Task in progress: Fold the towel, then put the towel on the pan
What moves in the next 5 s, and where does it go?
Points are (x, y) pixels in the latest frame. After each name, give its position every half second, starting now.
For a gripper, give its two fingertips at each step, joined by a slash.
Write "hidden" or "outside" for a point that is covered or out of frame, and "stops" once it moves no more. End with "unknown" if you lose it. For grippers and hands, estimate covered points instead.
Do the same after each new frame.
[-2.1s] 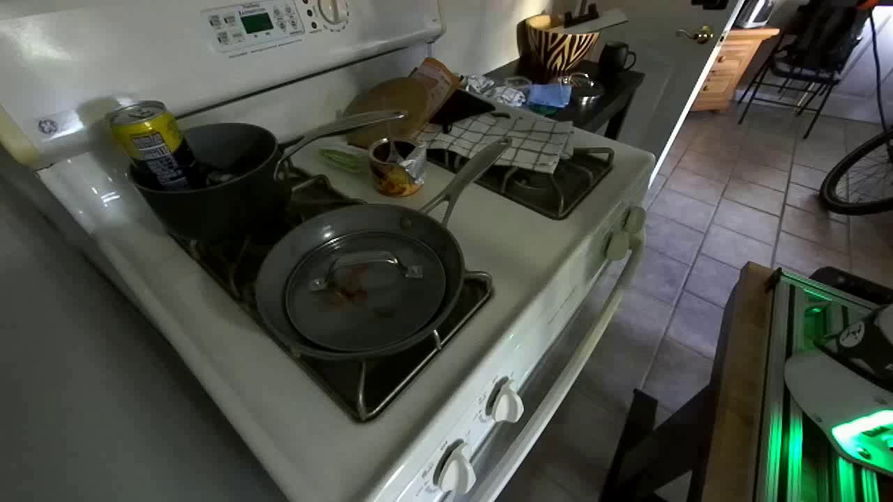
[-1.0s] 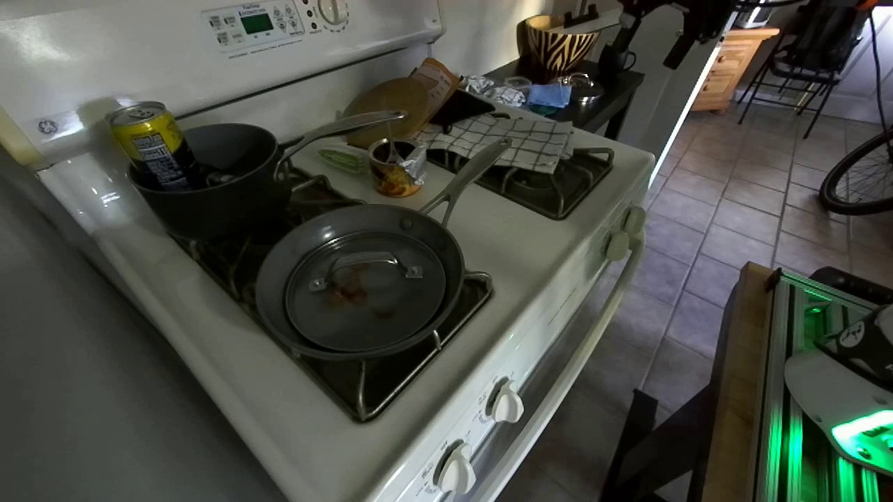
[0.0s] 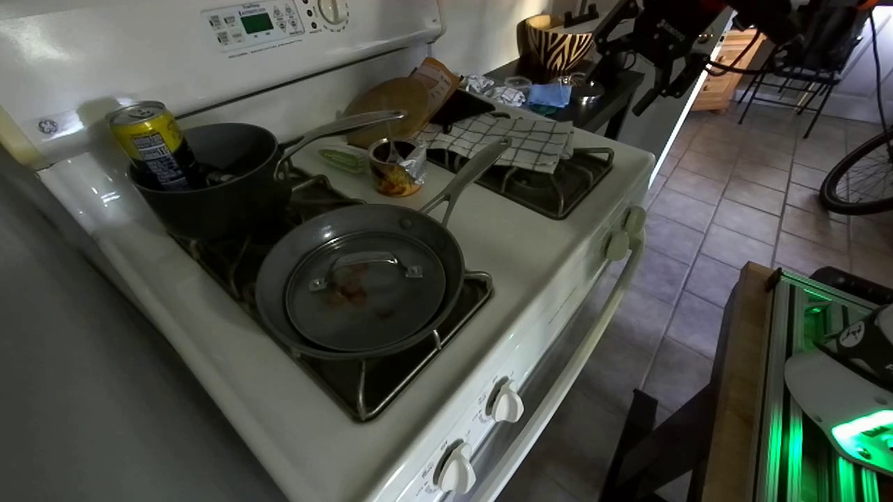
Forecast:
white checkered towel: (500, 141) (500, 141) (500, 141) (500, 141) (500, 141) (500, 141) (500, 140) (505, 139) (513, 138) stops
black metal burner grate: (519, 166) (519, 166) (519, 166) (519, 166) (519, 166) (519, 166) (519, 166) (528, 165) (540, 163) (552, 162) (545, 165)
brown food pouch: (427, 92) (427, 92) (427, 92) (427, 92) (427, 92) (427, 92) (427, 92) (432, 94) (439, 96) (446, 99) (447, 100)
gripper: (633, 113)/(587, 85) (623, 145)/(581, 122) (619, 149)/(578, 126) (598, 141)/(563, 113) (581, 153)/(548, 124) (563, 163)/(532, 137) (544, 168)/(527, 155) (552, 162)/(541, 156) (555, 157)/(547, 154) (582, 152)/(573, 149) (580, 157)/(572, 154)

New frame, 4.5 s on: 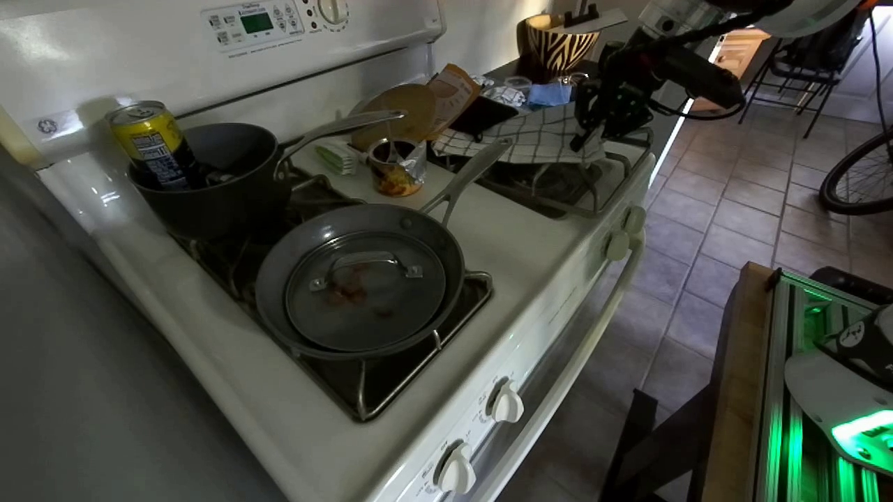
white checkered towel: (522, 137) (519, 139) (517, 142) (514, 142) (515, 142) (514, 141) (522, 140) (537, 133) (566, 124) (620, 110) (631, 91)
black metal burner grate: (553, 162) (545, 165) (537, 168) (532, 166) (534, 167) (532, 165) (540, 167) stops
brown food pouch: (446, 99) (447, 100) (448, 100) (448, 100) (448, 100) (448, 100) (448, 100) (451, 102) (461, 108) (468, 114) (469, 114)
gripper: (582, 153)/(574, 150) (579, 157)/(571, 154) (567, 160)/(559, 157) (562, 160)/(554, 157) (565, 160)/(557, 158) (565, 154)/(557, 152) (578, 154)/(568, 152) (579, 131)/(576, 131) (623, 110)/(619, 109) (688, 85)/(684, 84) (683, 44)/(679, 42)

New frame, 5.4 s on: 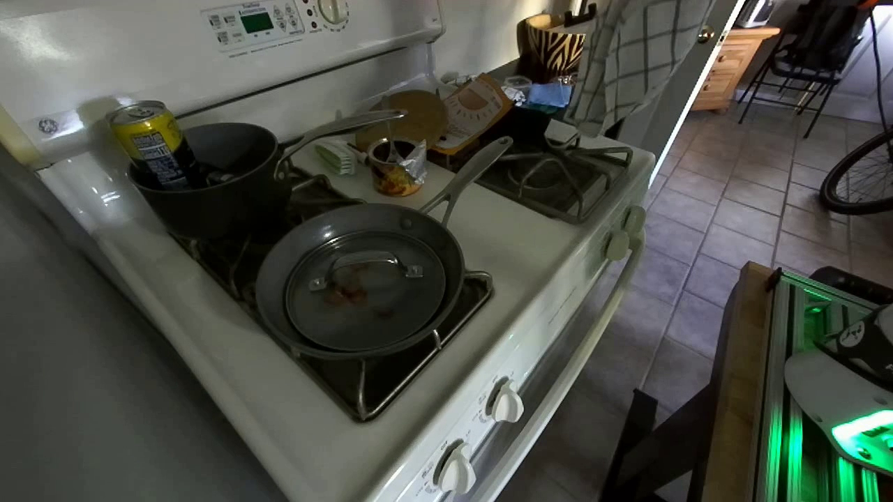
white checkered towel: (638, 50) (566, 7) (565, 36) (539, 59) (498, 47) (499, 48) (555, 83) (590, 104) (594, 116) (571, 127) (562, 136)
gripper: outside outside outside outside outside outside (583, 21)/(580, 19) (654, 48)/(652, 48) (615, 77)/(612, 77) (562, 109)/(559, 109) (562, 117)/(559, 118)

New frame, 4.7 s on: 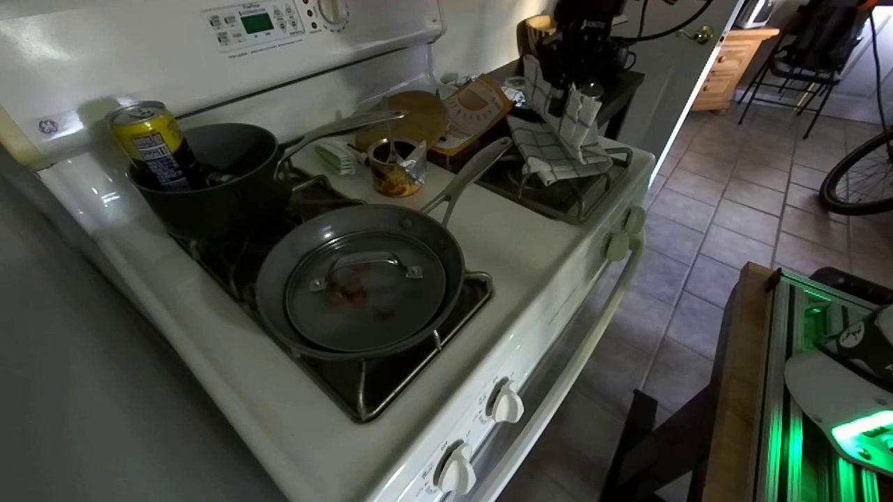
white checkered towel: (564, 131) (562, 138) (559, 144) (553, 148) stops
gripper: (559, 114)/(556, 115) (562, 120)/(559, 121) (550, 136)/(533, 137) (564, 82)/(520, 77) (643, 34)/(594, 18) (670, 38)/(629, 11) (667, 83)/(631, 64) (648, 112)/(617, 100) (609, 130)/(584, 122) (600, 141)/(577, 135) (588, 145)/(570, 140)

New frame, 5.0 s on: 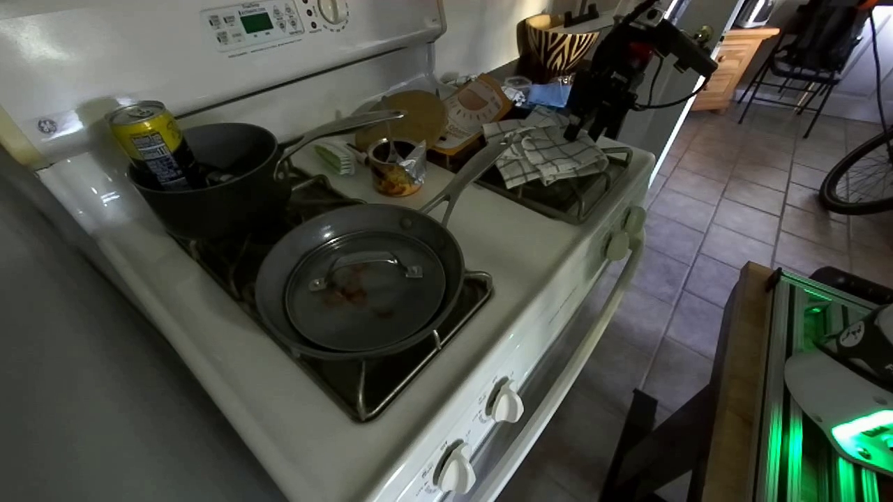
white checkered towel: (550, 149) (547, 140) (546, 106) (533, 47) (492, 77) (472, 99) (409, 170) (362, 236) (368, 258) (376, 268) (364, 276)
gripper: (588, 145)/(570, 140) (571, 143)/(568, 143) (576, 72)/(574, 70) outside (507, 14)/(505, 9) (504, 11)/(503, 7) (439, 110)/(437, 107) (378, 176)/(375, 173) (401, 203)/(398, 203) (415, 221)/(402, 229) (393, 253)/(380, 277)

